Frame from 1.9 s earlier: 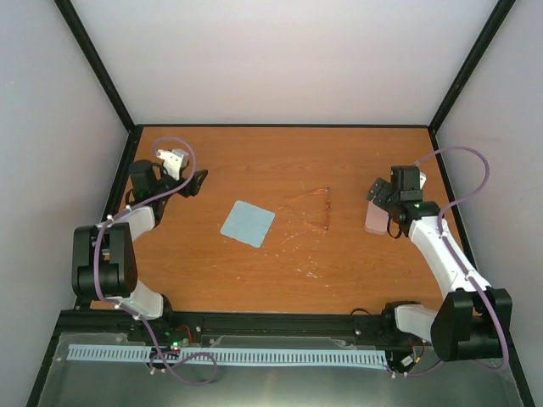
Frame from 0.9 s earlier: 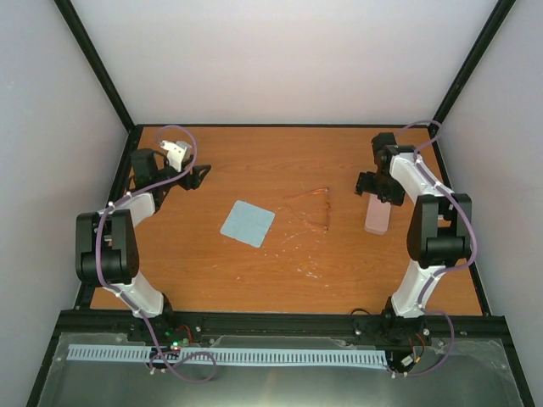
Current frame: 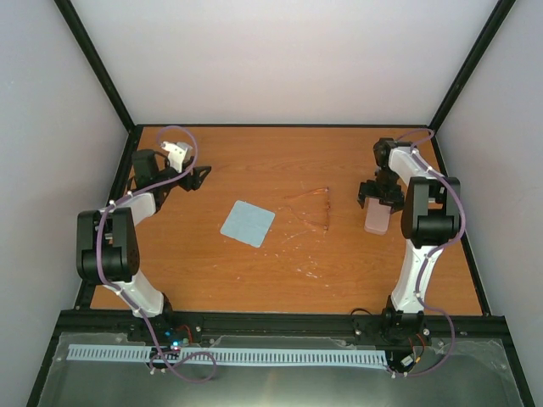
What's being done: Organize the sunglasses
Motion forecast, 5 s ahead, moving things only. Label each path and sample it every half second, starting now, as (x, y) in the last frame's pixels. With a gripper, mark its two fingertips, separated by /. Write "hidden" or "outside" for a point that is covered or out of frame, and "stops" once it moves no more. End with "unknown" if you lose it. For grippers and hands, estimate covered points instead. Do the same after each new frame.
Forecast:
pink glasses case: (378, 213) (378, 213) (374, 210) (340, 183) (291, 167) (256, 162) (240, 182) (232, 194) stops
robot's left gripper: (195, 159)/(210, 168) (195, 161)/(211, 170) (197, 156)/(211, 165) (225, 138)/(229, 147) (239, 145)/(240, 149) (240, 156)/(240, 156) (240, 159)/(240, 159) (241, 163)/(241, 163) (229, 157)/(237, 167) (233, 181)/(245, 192) (227, 182)/(243, 193)
robot's right gripper: (364, 208)/(391, 213) (367, 209)/(390, 214) (369, 210)/(389, 214) (331, 172)/(345, 177) (279, 172)/(290, 174) (255, 164)/(265, 165) (248, 165)/(258, 167) (253, 165)/(253, 165) (281, 176)/(291, 179) (300, 173)/(312, 179) (298, 175)/(310, 180)

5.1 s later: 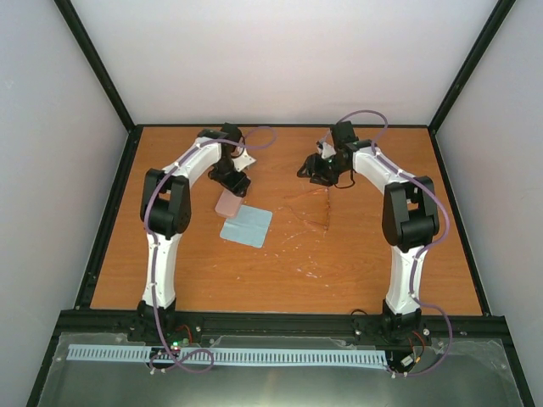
pink glasses case: (232, 196) (232, 196) (232, 196) (234, 197) (258, 168) (272, 155) (277, 146) (274, 144) (269, 144) (256, 164) (244, 180)
robot's left gripper: (227, 185)/(243, 196) (224, 184)/(242, 196) (225, 187)/(243, 199) (228, 188)/(244, 197) (251, 160)/(264, 166) (268, 149)/(272, 150) (271, 140)/(272, 143) (271, 138)/(271, 141) (270, 133)/(268, 136) (269, 130)/(269, 130) (255, 126)/(257, 129)
robot's right gripper: (298, 175)/(310, 181) (299, 177)/(310, 183) (299, 180)/(310, 186) (298, 180)/(309, 186) (299, 164)/(307, 170) (293, 144)/(296, 149) (281, 143)/(286, 149) (277, 139)/(283, 144) (275, 141)/(280, 147) (277, 136)/(276, 139) (282, 136)/(282, 139)

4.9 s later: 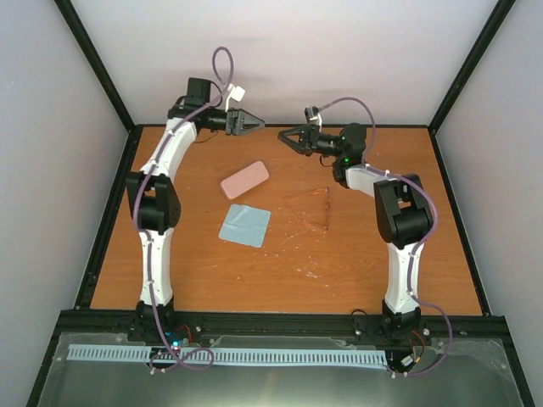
pink glasses case: (244, 180) (243, 179) (241, 178) (245, 180) (251, 183) (252, 183) (252, 183) (252, 183) (252, 183) (250, 176) (246, 162)
robot's left gripper: (263, 125)/(263, 126) (232, 157)/(237, 161) (213, 168)/(214, 169) (237, 193)/(237, 193) (231, 185)/(232, 187) (200, 163)/(202, 164) (201, 163)/(203, 164) (202, 162)/(204, 163) (203, 162)/(205, 163) (210, 163)/(212, 164) (230, 158)/(230, 158)
robot's right gripper: (280, 135)/(279, 136) (281, 139)/(288, 145) (270, 170)/(275, 172) (263, 175)/(274, 180) (255, 184)/(272, 184) (254, 184)/(279, 175) (248, 197)/(270, 184) (251, 198)/(273, 184) (254, 200)/(272, 189) (254, 199)/(270, 190) (252, 176)/(266, 177)

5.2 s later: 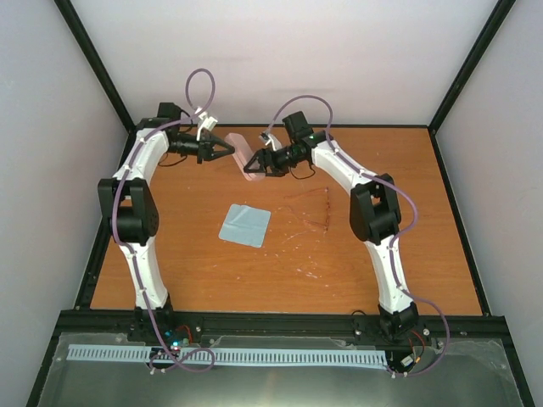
pink glasses case: (244, 157) (241, 152) (243, 150) (244, 148) (244, 147) (245, 144) (245, 142) (244, 142) (243, 142) (243, 144) (246, 149)
robot's left gripper: (235, 151)/(235, 151) (239, 151)/(239, 151) (238, 162)/(238, 162) (238, 153)/(238, 153) (238, 152)/(238, 152) (237, 164)/(237, 164) (235, 151)/(235, 151) (239, 145)/(239, 145) (239, 149)/(239, 149) (238, 153)/(238, 153) (238, 160)/(238, 160)
robot's right gripper: (246, 171)/(257, 174) (243, 166)/(253, 170) (244, 161)/(254, 166) (245, 161)/(255, 165) (245, 162)/(255, 166) (244, 157)/(254, 160) (246, 158)/(257, 161) (242, 156)/(253, 159) (243, 156)/(255, 159) (245, 156)/(256, 160) (247, 159)/(259, 163)

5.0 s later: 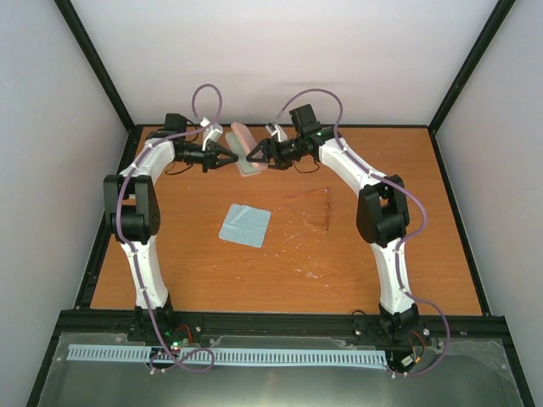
pink glasses case: (246, 149) (244, 153) (249, 163) (255, 173) (256, 177) (255, 181) (255, 181) (252, 179) (252, 177) (252, 174) (253, 167)
robot's left gripper: (238, 160)/(238, 160) (239, 168)/(239, 168) (238, 174)/(238, 174) (207, 164)/(207, 164) (217, 164)/(220, 173) (221, 155)/(224, 169) (234, 157)/(234, 170) (236, 156)/(237, 172) (237, 155)/(237, 159) (236, 162)/(237, 165) (234, 151)/(236, 153)
robot's right gripper: (248, 159)/(259, 163) (250, 154)/(261, 159) (253, 144)/(262, 147) (265, 168)/(274, 173) (265, 170)/(272, 174) (266, 173)/(272, 177) (266, 172)/(271, 177) (265, 169)/(269, 175) (265, 169)/(269, 176) (270, 165)/(283, 172) (301, 145)/(322, 151)

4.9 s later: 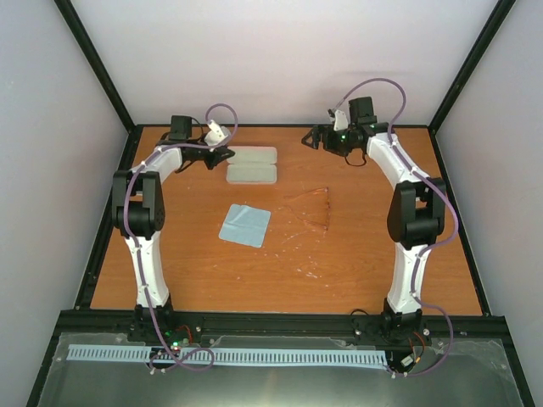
robot's left gripper: (233, 151)/(234, 154) (238, 161)/(239, 163) (236, 156)/(241, 165) (230, 150)/(238, 162) (213, 145)/(215, 149) (221, 185)/(223, 190) (226, 189)/(227, 194) (227, 189)/(228, 194) (227, 188)/(228, 193) (228, 191)/(229, 196) (231, 197)/(232, 202)
robot's right gripper: (303, 142)/(323, 148) (300, 151)/(321, 158) (297, 153)/(318, 160) (293, 156)/(316, 162) (264, 187)/(267, 187) (270, 211)/(277, 211) (269, 214)/(278, 213) (263, 215)/(271, 214) (268, 215)/(273, 214) stops

